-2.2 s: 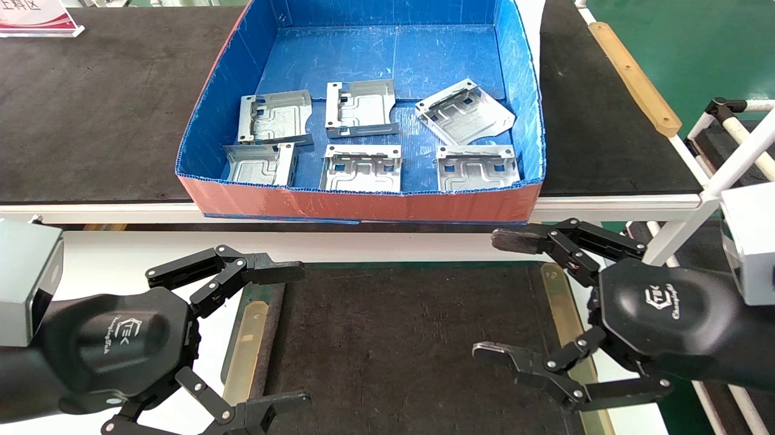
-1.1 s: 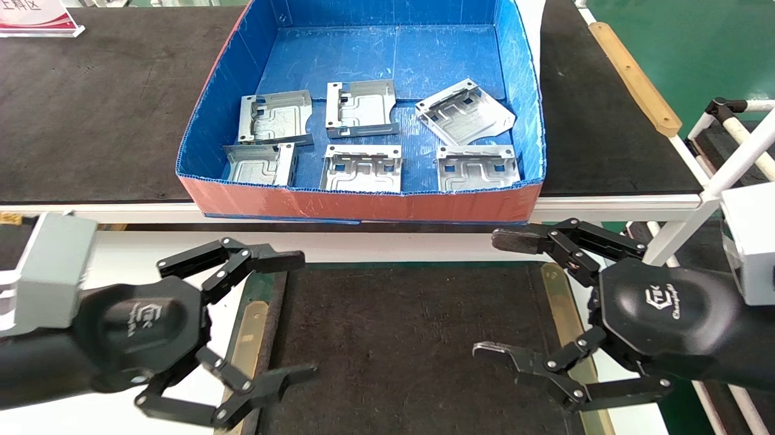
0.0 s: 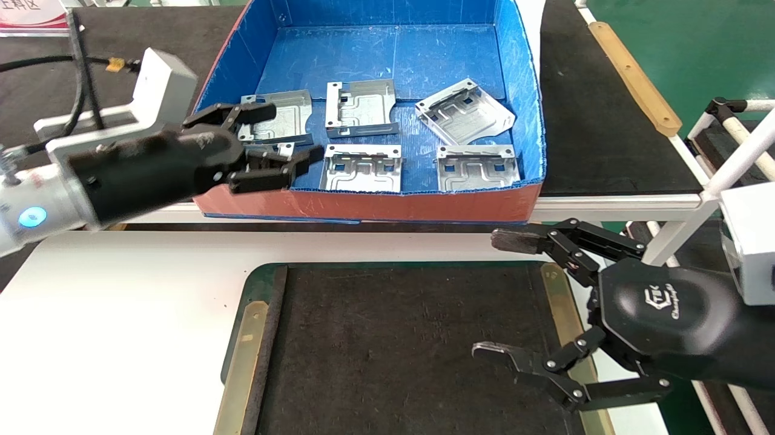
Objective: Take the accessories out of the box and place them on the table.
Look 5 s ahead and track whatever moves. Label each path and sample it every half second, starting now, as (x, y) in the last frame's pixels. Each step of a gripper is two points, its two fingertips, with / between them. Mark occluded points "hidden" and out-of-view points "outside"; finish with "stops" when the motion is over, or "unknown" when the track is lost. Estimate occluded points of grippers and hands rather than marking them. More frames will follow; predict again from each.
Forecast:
silver metal bracket: (361, 108) (361, 108) (361, 108) (361, 108) (361, 108) (360, 108) (360, 110) (357, 112) (356, 71) (369, 96) (381, 121)
robot's left gripper: (313, 145)/(276, 109) (331, 113)/(290, 82) (338, 101)/(296, 76) (346, 109)/(305, 89) (348, 106)/(307, 87) (346, 105)/(312, 89) (340, 101)/(321, 92) (331, 95)/(324, 92) (328, 54)/(322, 51) (337, 44)/(331, 39) (364, 81)/(360, 73)
robot's right gripper: (510, 334)/(518, 251) (510, 334)/(518, 251) (510, 334)/(518, 251) (510, 334)/(518, 251) (510, 334)/(518, 251) (506, 328)/(514, 254) (498, 310)/(503, 265) (495, 293)/(497, 279) (495, 288)/(496, 283) (495, 296)/(498, 276) (500, 315)/(506, 261)

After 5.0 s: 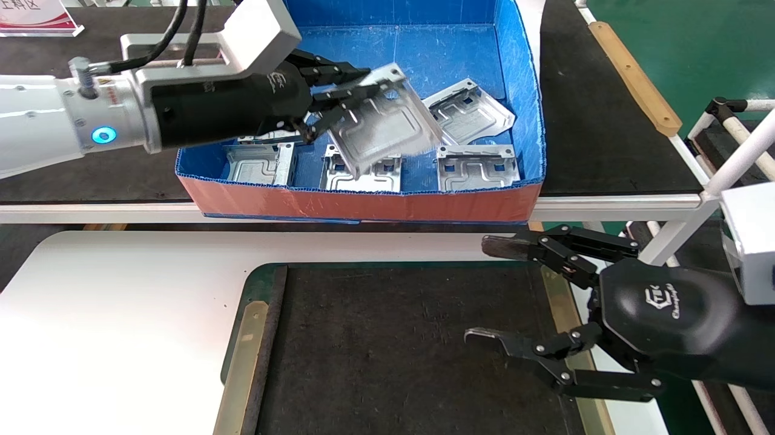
silver metal bracket: (381, 121) (387, 208) (386, 312) (427, 369) (449, 327) (481, 320) (492, 323) (498, 324) (501, 327) (503, 330) (505, 332)
robot's left gripper: (364, 81)/(360, 73) (381, 151)/(379, 140) (389, 257)/(388, 247) (432, 312)/(432, 304) (447, 289)/(446, 283) (473, 281)/(472, 274) (484, 288)/(483, 281) (482, 290)/(481, 283) (500, 293)/(499, 286) stops
robot's right gripper: (500, 315)/(506, 261) (508, 330)/(516, 253) stops

